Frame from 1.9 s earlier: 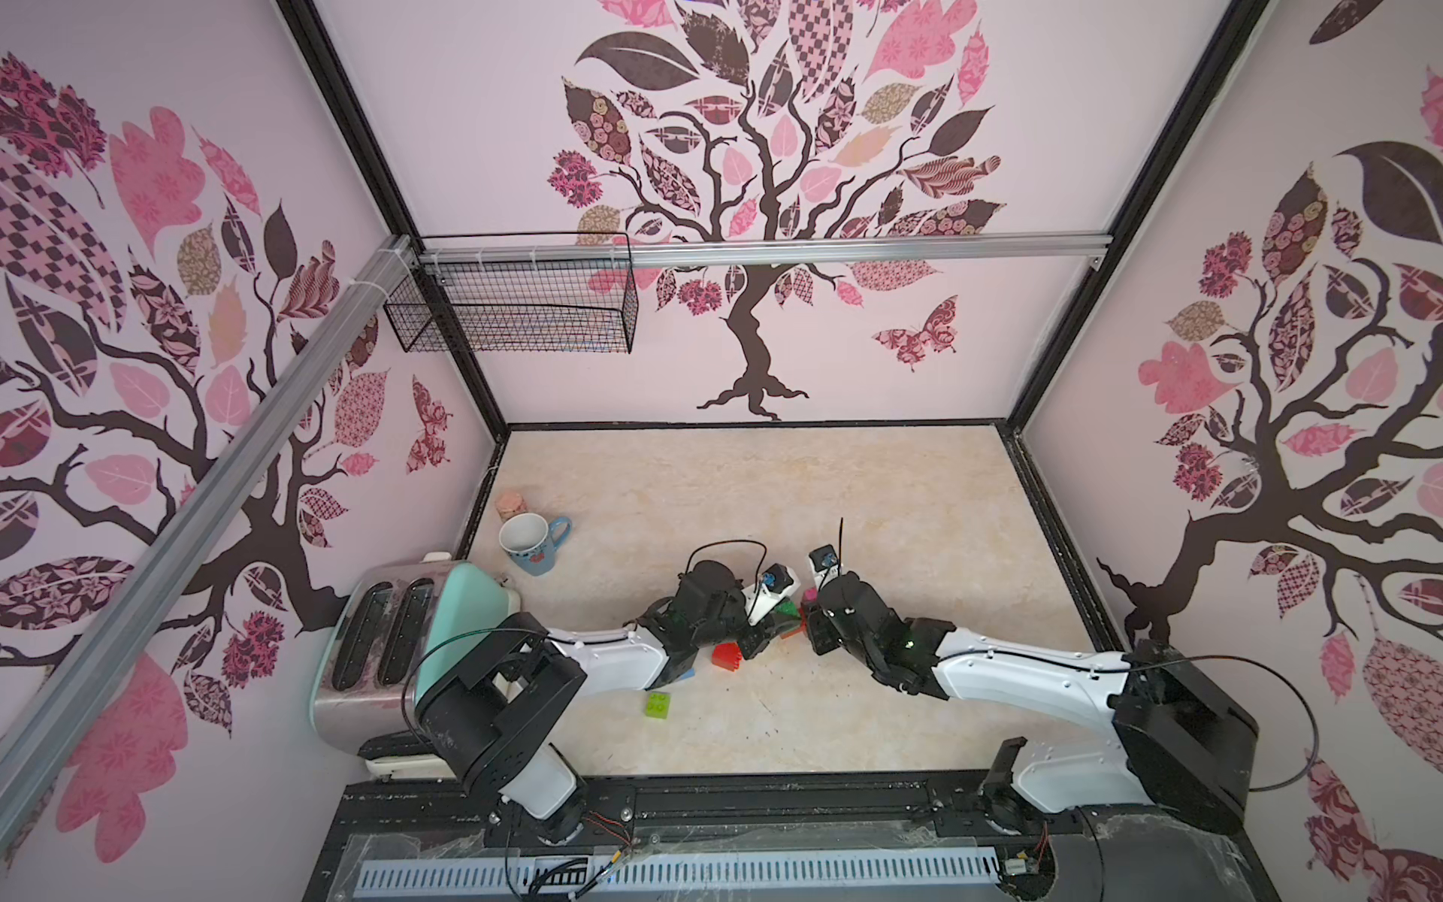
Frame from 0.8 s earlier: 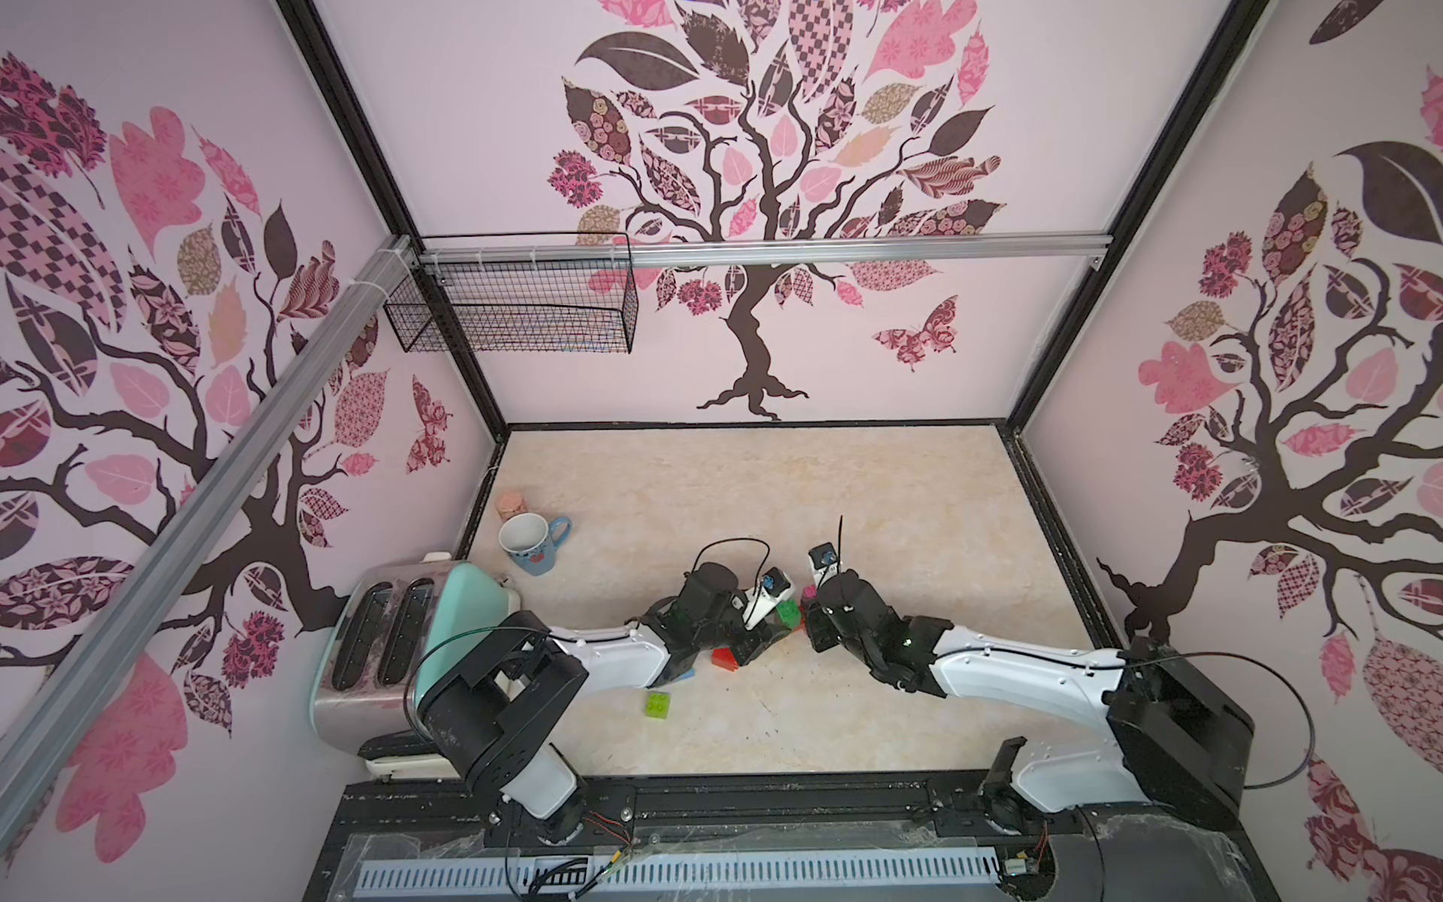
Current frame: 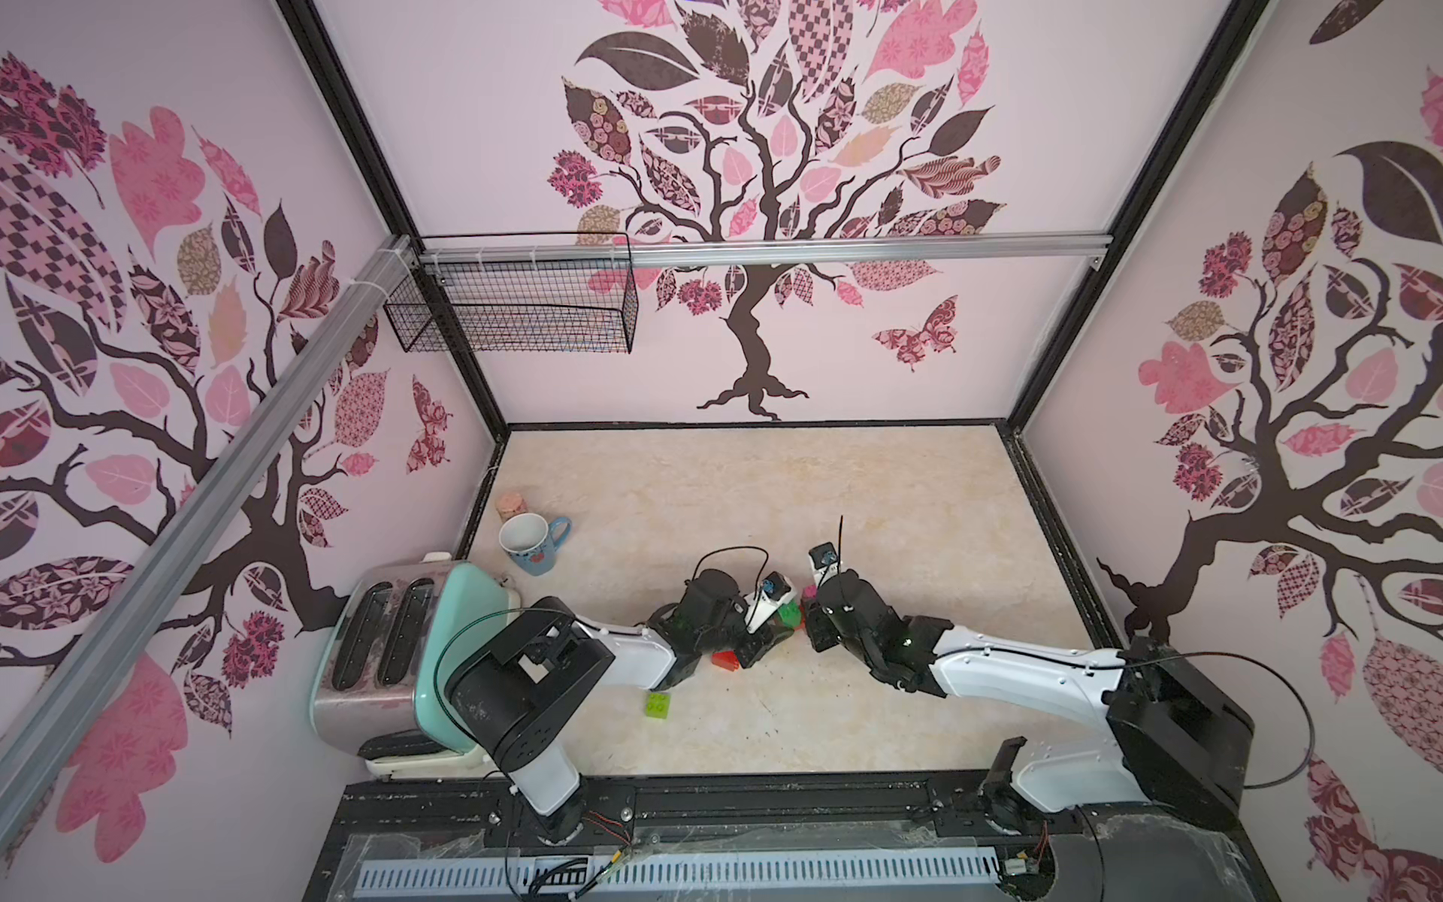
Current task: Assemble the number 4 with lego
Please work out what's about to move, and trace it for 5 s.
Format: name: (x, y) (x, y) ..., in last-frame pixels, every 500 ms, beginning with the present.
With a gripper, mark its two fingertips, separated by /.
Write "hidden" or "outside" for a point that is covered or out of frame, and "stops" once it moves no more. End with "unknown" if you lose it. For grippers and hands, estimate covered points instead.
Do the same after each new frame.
red, pink, green and blue lego assembly: (800, 609) (803, 609) (804, 608) (802, 600) (790, 568) (798, 536) (785, 533) (799, 533) (816, 528) (822, 522) (818, 515)
robot's left gripper: (782, 614)/(792, 631) (787, 614)/(796, 629) (788, 615)/(796, 630) (782, 614)/(791, 628) (769, 579)/(782, 591) (778, 547)/(792, 555) (765, 544)/(778, 540) (788, 549)/(797, 541) (803, 547)/(811, 537) (811, 533)/(818, 523) (806, 526)/(815, 516)
robot's right gripper: (802, 605)/(820, 597) (804, 604)/(822, 596) (810, 627)/(845, 612) (831, 612)/(884, 593) (889, 567)/(945, 578) (883, 558)/(936, 571) (878, 561)/(930, 573) (869, 561)/(921, 570) (864, 571)/(915, 578) stops

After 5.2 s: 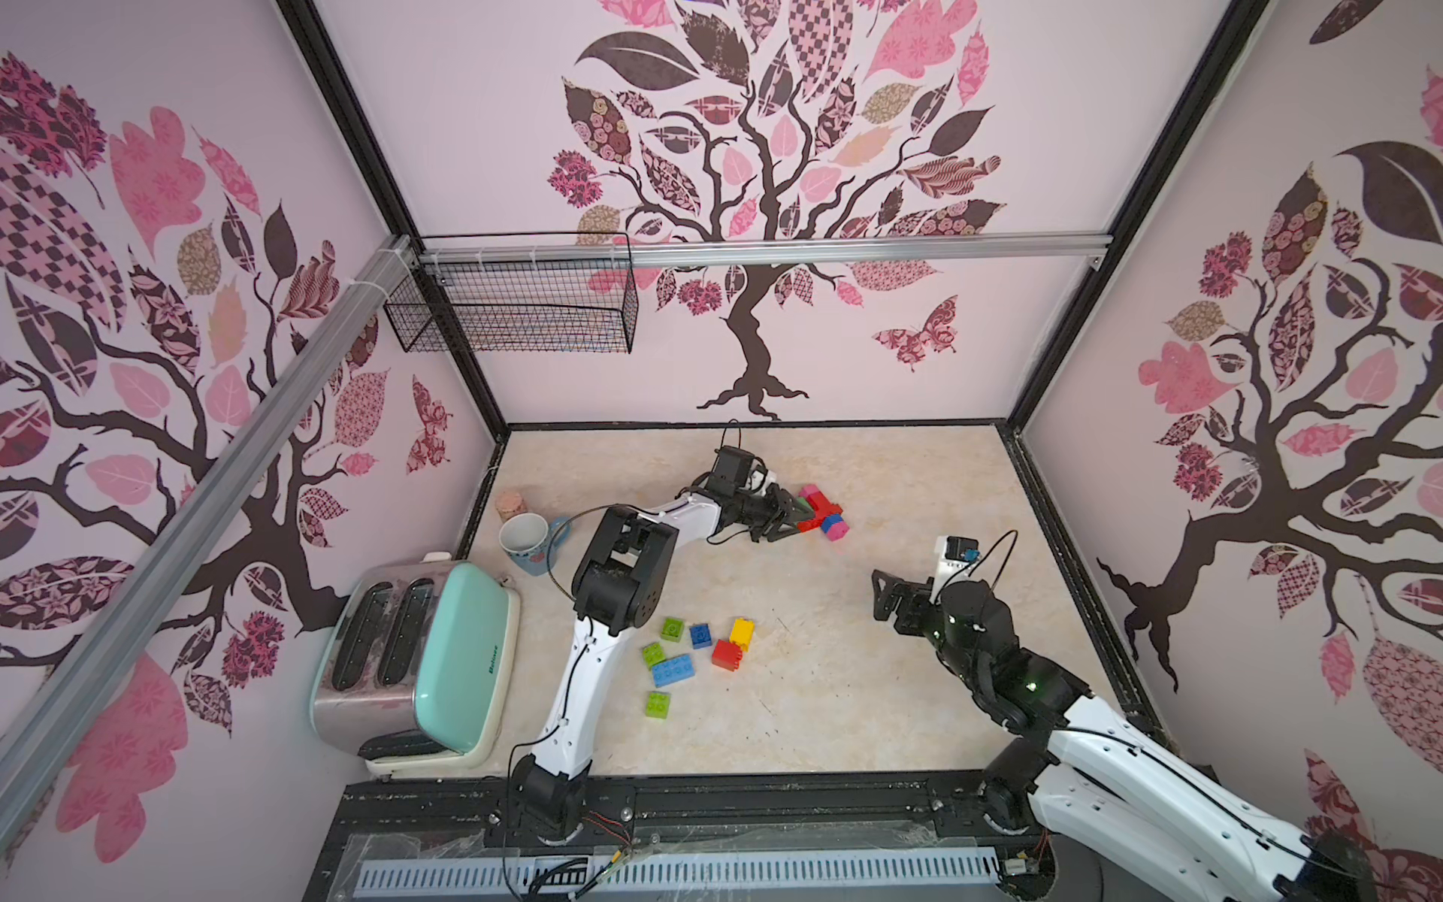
small dark blue brick: (701, 636) (701, 636) (701, 636) (701, 636) hidden hidden hidden (726, 620) (725, 620) (728, 621) (743, 621)
small red brick: (726, 654) (726, 654) (726, 654) (726, 654) (726, 654) (726, 654) (760, 655) (804, 657) stops
small lime green brick: (652, 654) (652, 654) (652, 654) (652, 654) (652, 654) (652, 654) (672, 651) (697, 646) stops
robot's left gripper: (800, 524)/(810, 512) (795, 525)/(809, 509) (788, 513)/(807, 497) (740, 504)/(782, 491) (630, 567)/(685, 557) (588, 640)/(639, 612) (644, 652)/(690, 629) (689, 643)/(734, 630) (641, 622)/(695, 607) (637, 633)/(686, 611) (701, 622)/(734, 607)
robot's right gripper: (874, 573)/(927, 580) (875, 573)/(928, 581) (876, 573)/(929, 581) (848, 582)/(898, 582) (740, 616)/(779, 591) (682, 637)/(705, 604) (719, 636)/(736, 613) (776, 626)/(802, 603) (719, 642)/(742, 609) (713, 629)/(726, 608) (737, 627)/(746, 609)

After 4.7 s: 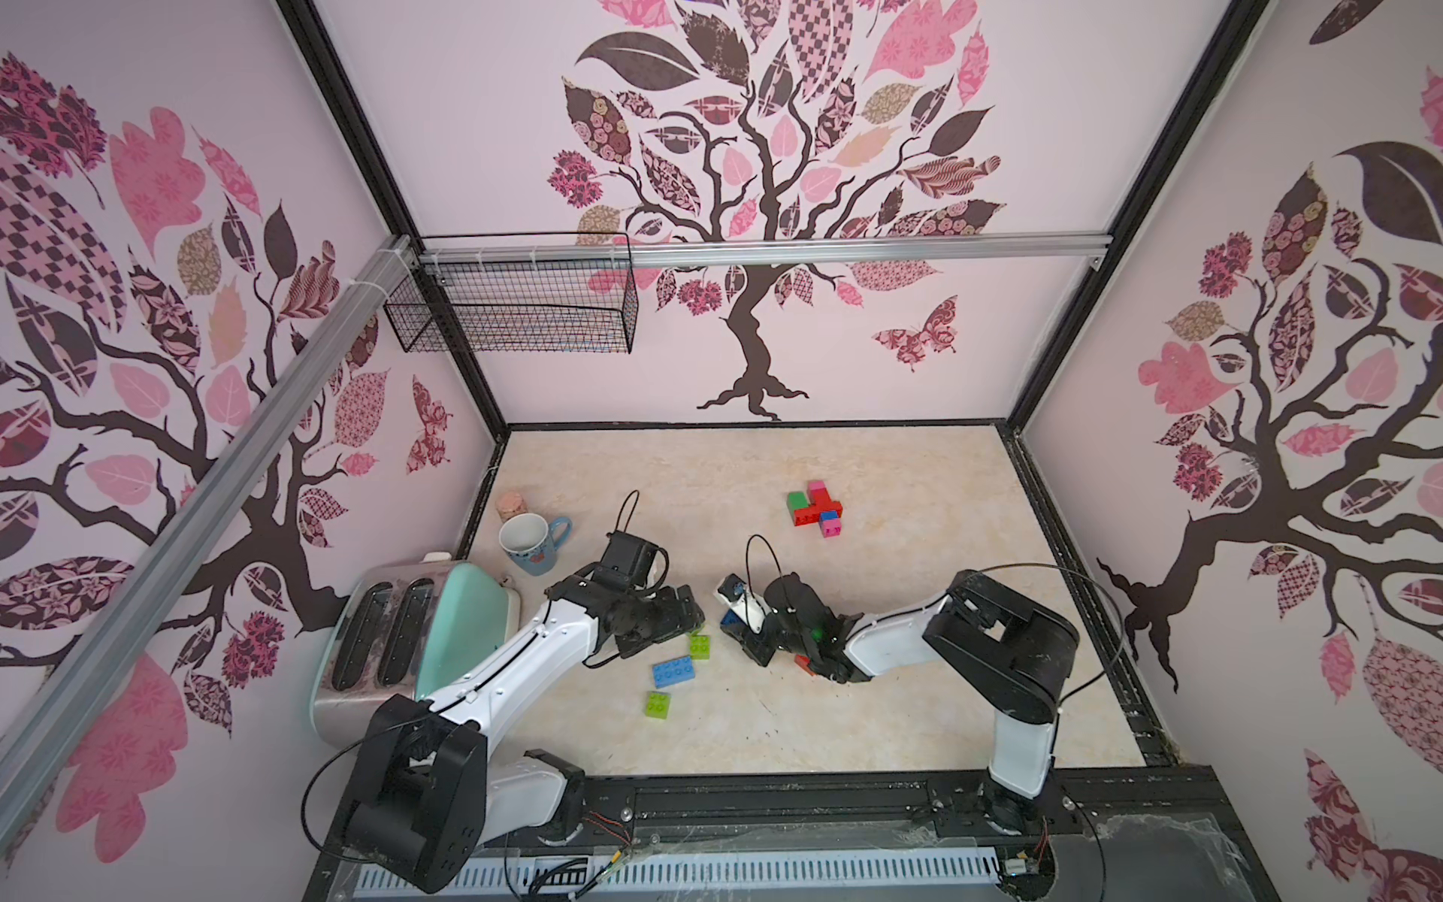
robot's left gripper: (658, 637)/(703, 618) (714, 623)/(744, 609) (743, 621)/(746, 621) (722, 616)/(729, 616) (718, 606)/(725, 610) (706, 600)/(710, 605) (712, 600)/(723, 617) (687, 581)/(736, 594) (657, 633)/(702, 612) (673, 635)/(703, 617) (676, 631)/(697, 618)
robot's right gripper: (722, 629)/(731, 613) (739, 630)/(748, 612) (734, 628)/(743, 609) (771, 644)/(801, 602) (854, 595)/(909, 590) (865, 605)/(920, 603) (864, 608)/(919, 605) (849, 615)/(903, 608) (813, 606)/(865, 591) stops

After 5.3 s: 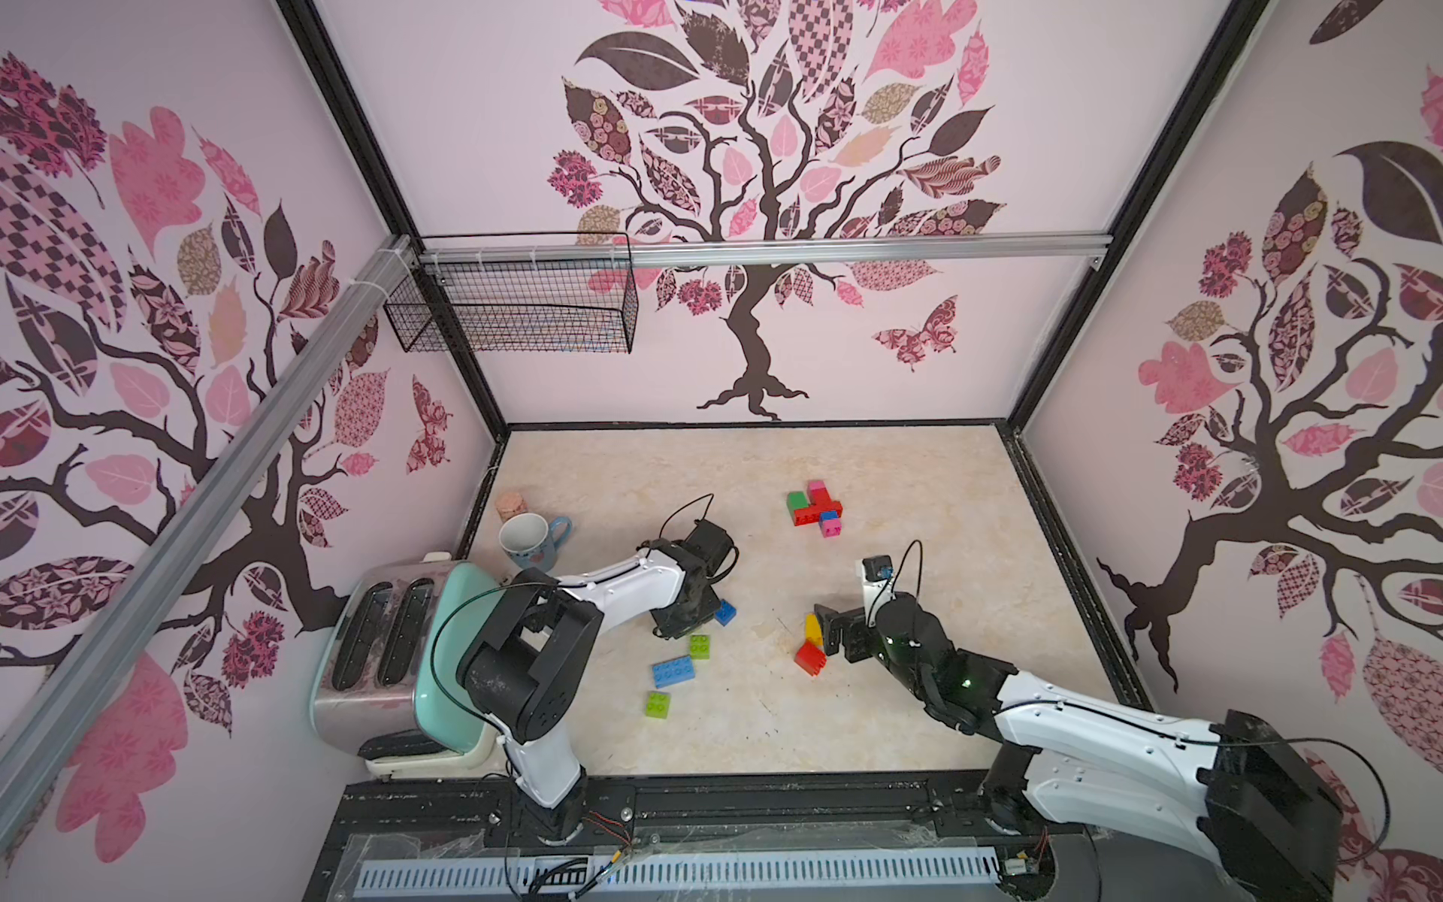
robot's left gripper: (681, 625)/(694, 617) (680, 604)/(695, 599) (729, 574)/(744, 579) (776, 596)/(784, 612) (788, 599)/(795, 616) (795, 595)/(802, 612) (792, 602)/(799, 619) (729, 531)/(775, 576) (623, 524)/(687, 529) (594, 539)/(658, 535) (587, 542)/(652, 535)
robot's right gripper: (815, 608)/(867, 593) (817, 600)/(868, 589) (820, 557)/(858, 561) (797, 593)/(823, 591) (793, 604)/(806, 603) (784, 608)/(796, 608) (782, 610)/(789, 609) (789, 585)/(799, 582) (781, 594)/(792, 585) (761, 616)/(766, 602) (764, 618)/(768, 605)

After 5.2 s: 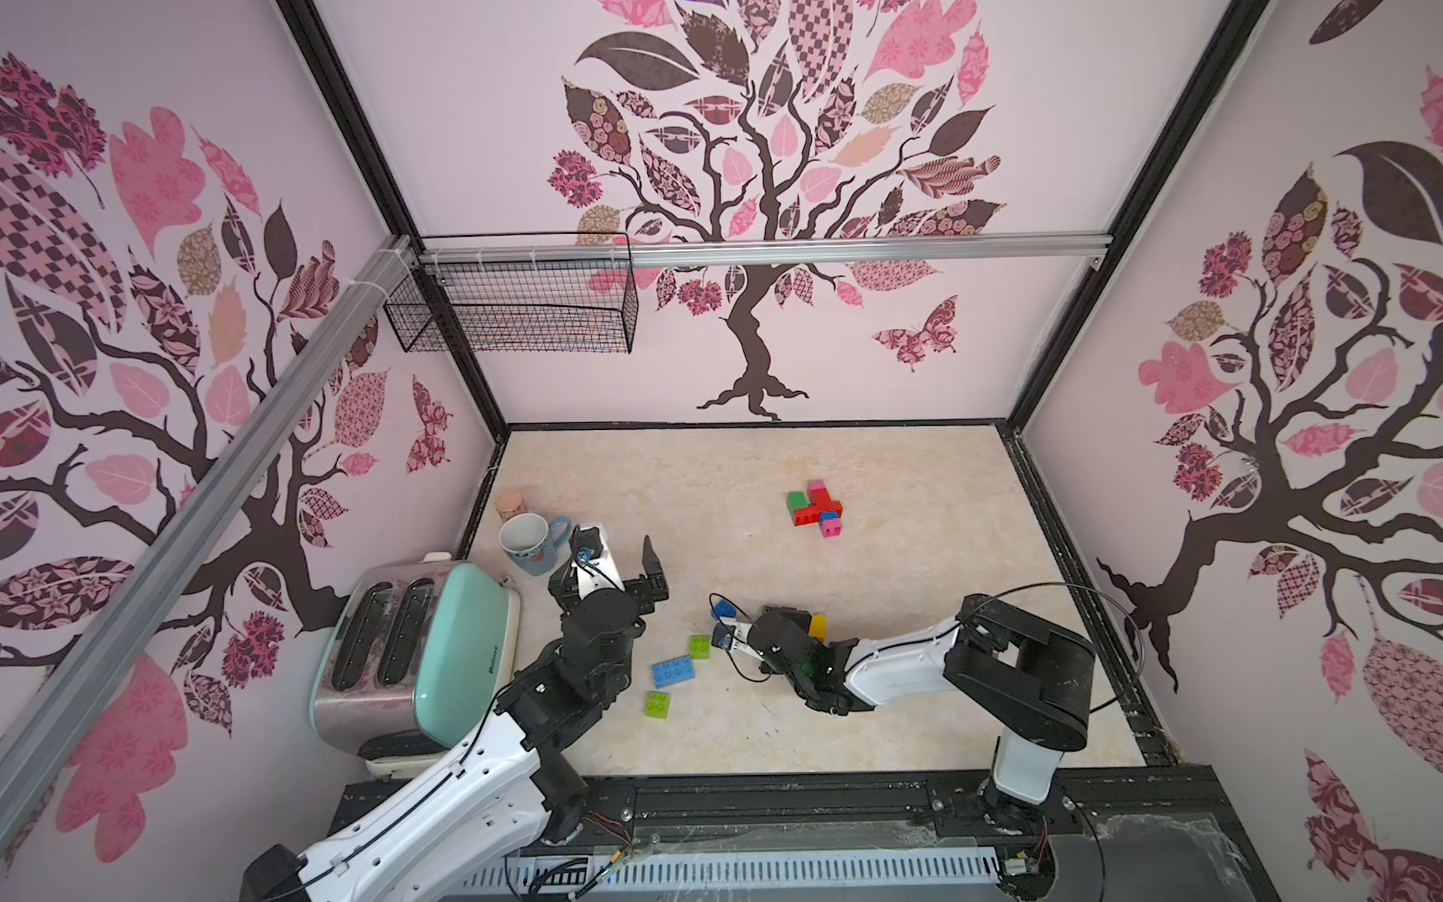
robot's left gripper: (584, 551)/(648, 540) (594, 547)/(658, 540) (596, 551)/(660, 545) (610, 565)/(669, 555) (603, 575)/(660, 558) (609, 580)/(665, 565) stops
robot's right gripper: (763, 623)/(766, 610) (754, 638)/(759, 615) (747, 641)/(768, 606) (736, 620)/(764, 595) (732, 631)/(755, 607) (737, 637)/(757, 614) (747, 645)/(766, 619) stops

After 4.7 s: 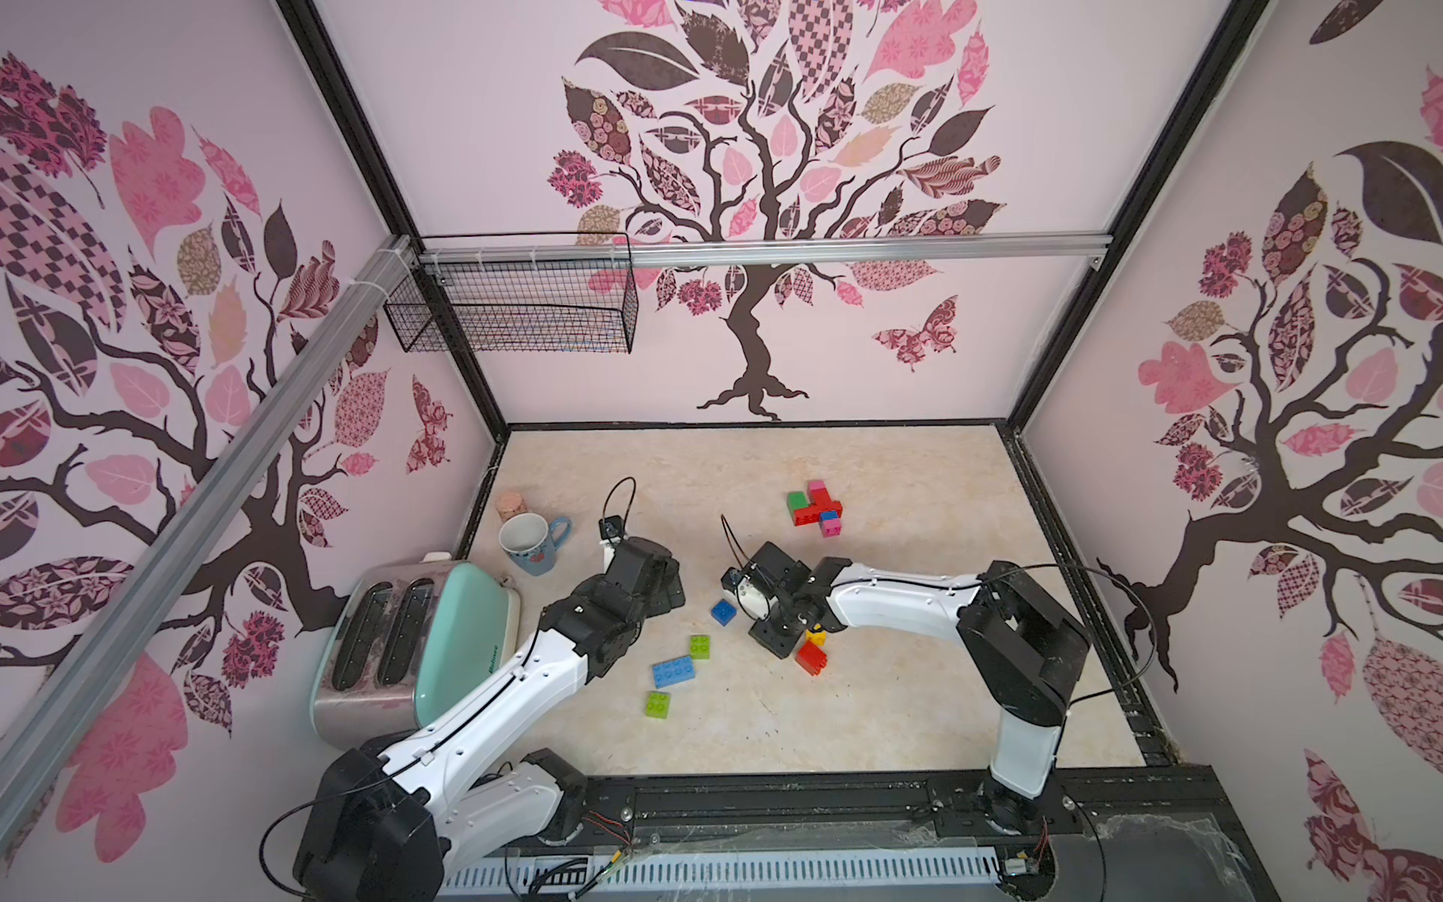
small lime green brick: (699, 645) (699, 645) (699, 645) (699, 645) (699, 645) (699, 645) (703, 646) (708, 647) hidden hidden (746, 643)
robot's left gripper: (613, 586)/(669, 572) (613, 587)/(669, 573) (604, 587)/(660, 571) (547, 621)/(591, 581) (563, 625)/(605, 586) (563, 625)/(605, 585) (563, 626)/(605, 586) (580, 629)/(623, 593) (597, 628)/(642, 596) (600, 628)/(645, 597) (623, 623)/(672, 599)
robot's right gripper: (759, 644)/(774, 621) (754, 637)/(769, 620) (757, 632)/(768, 619) (686, 634)/(696, 616) (699, 645)/(702, 625) (694, 649)/(696, 630) (696, 652)/(697, 633) (721, 650)/(728, 633) (737, 642)/(753, 628) (732, 631)/(764, 606) (718, 612)/(748, 585)

